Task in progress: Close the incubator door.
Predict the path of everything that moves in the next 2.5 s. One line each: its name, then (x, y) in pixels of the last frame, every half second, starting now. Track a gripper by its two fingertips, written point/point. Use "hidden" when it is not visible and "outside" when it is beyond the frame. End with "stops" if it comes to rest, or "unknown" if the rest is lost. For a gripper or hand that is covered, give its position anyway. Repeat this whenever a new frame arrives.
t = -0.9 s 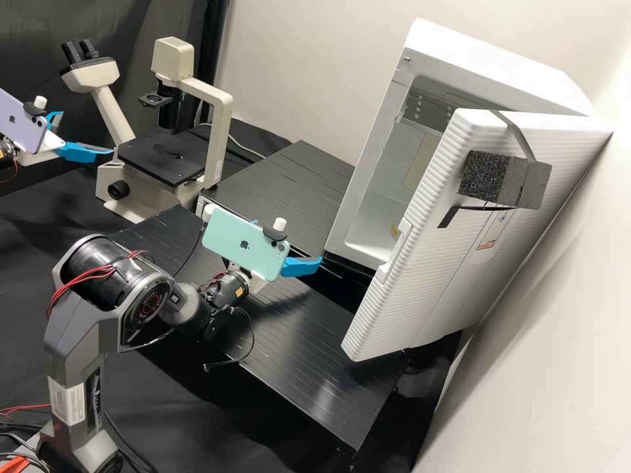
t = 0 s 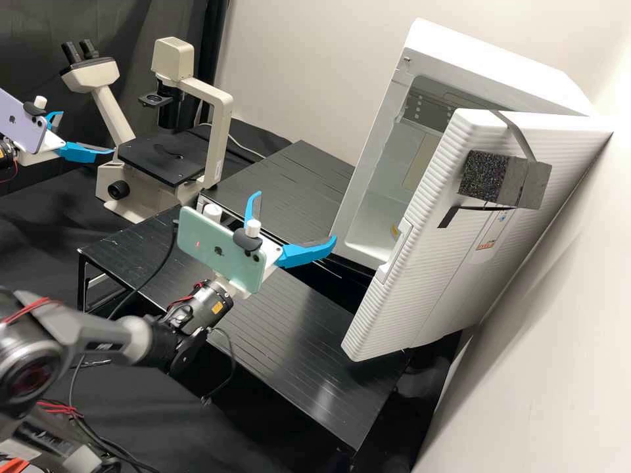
white ribbed incubator door: (471, 225) (471, 225) (471, 225) (463, 217) (458, 200) (456, 188)
right gripper: (261, 192)/(336, 237) (314, 217)/(385, 293) (353, 263)/(409, 346) (341, 253)/(394, 332) (300, 217)/(363, 282) (273, 193)/(343, 248)

